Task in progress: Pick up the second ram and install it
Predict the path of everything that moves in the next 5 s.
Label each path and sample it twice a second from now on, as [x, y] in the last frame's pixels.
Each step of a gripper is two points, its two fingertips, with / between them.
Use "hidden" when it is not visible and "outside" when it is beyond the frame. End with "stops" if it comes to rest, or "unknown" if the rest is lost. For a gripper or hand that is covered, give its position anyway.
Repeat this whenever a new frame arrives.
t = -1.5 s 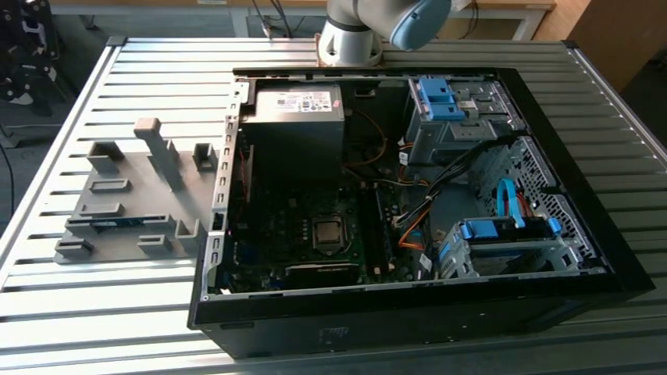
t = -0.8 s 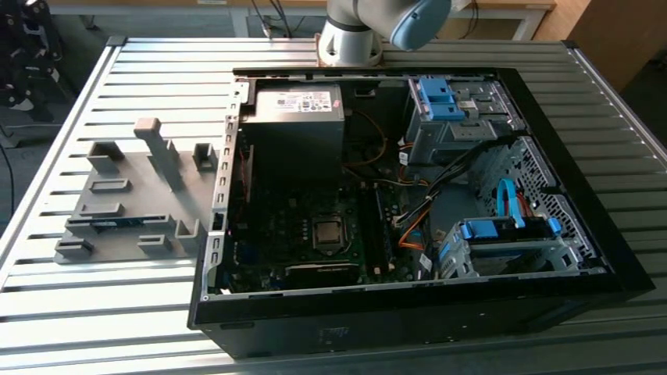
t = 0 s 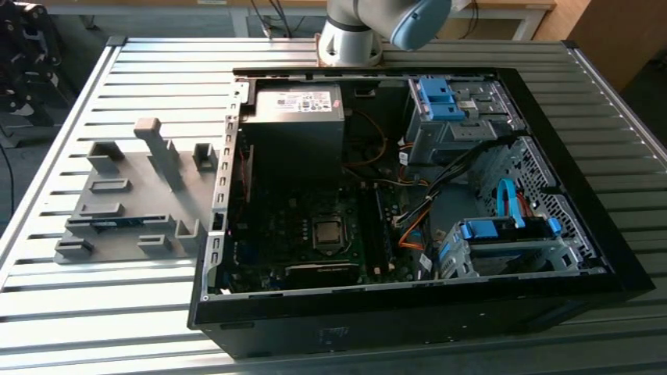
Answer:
gripper: [61, 108]/[48, 125] [61, 111]/[49, 128] [62, 114]/[50, 131] [63, 117]/[51, 134] [65, 119]/[53, 136] [66, 122]/[54, 139] [67, 124]/[55, 141] [67, 124]/[55, 141] [67, 125]/[56, 142] [68, 128]/[57, 145] [69, 130]/[58, 147]

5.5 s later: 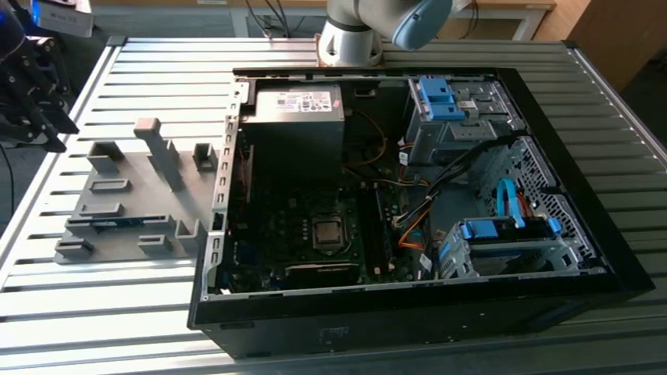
gripper: [71, 133]/[60, 151] [72, 135]/[61, 152] [72, 138]/[61, 155] [72, 141]/[62, 158] [73, 141]/[62, 159] [73, 142]/[62, 160] [75, 144]/[64, 162] [77, 147]/[66, 164] [78, 149]/[68, 166] stops

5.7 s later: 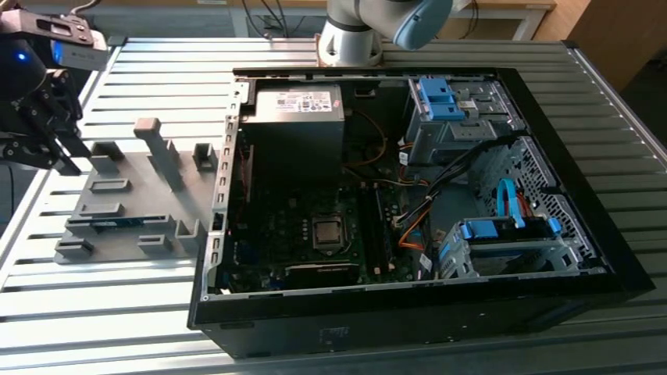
gripper: [83, 157]/[74, 174] [85, 159]/[76, 176] [86, 161]/[77, 178] [88, 164]/[79, 181] [89, 166]/[80, 183] [90, 169]/[81, 186] [91, 170]/[82, 187] [92, 172]/[83, 188] [93, 174]/[85, 191] [95, 176]/[86, 193] [96, 179]/[88, 196]

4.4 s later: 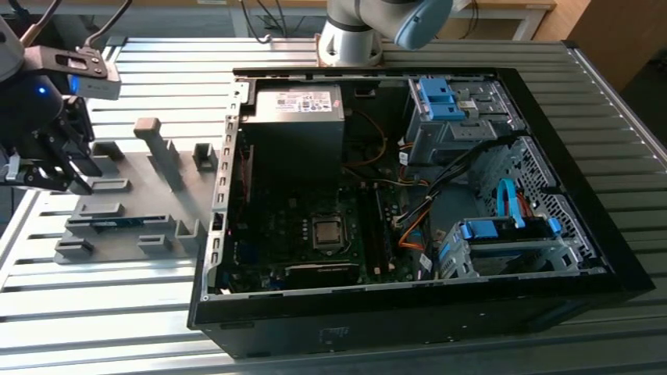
gripper: [94, 176]/[86, 193] [96, 178]/[88, 195] [97, 180]/[89, 197] [98, 182]/[90, 198] [100, 184]/[91, 200] [101, 186]/[93, 203] [102, 189]/[95, 205] [104, 191]/[96, 208] [105, 193]/[97, 210] stops

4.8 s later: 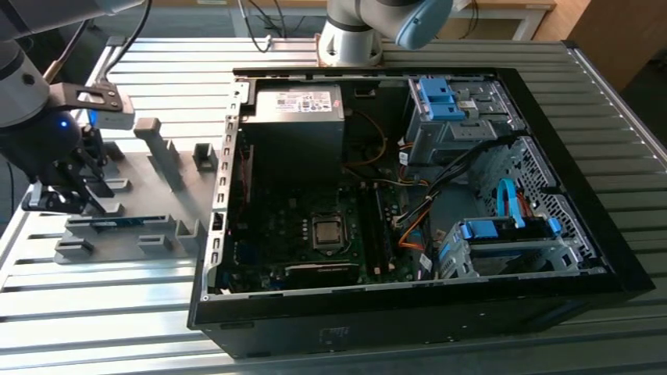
gripper: [107, 197]/[99, 213] [107, 198]/[99, 214] [107, 198]/[99, 214] [108, 199]/[100, 215] [110, 203]/[103, 219] [112, 207]/[105, 223] [113, 208]/[106, 225] [115, 210]/[108, 226] [116, 211]/[109, 227] stops

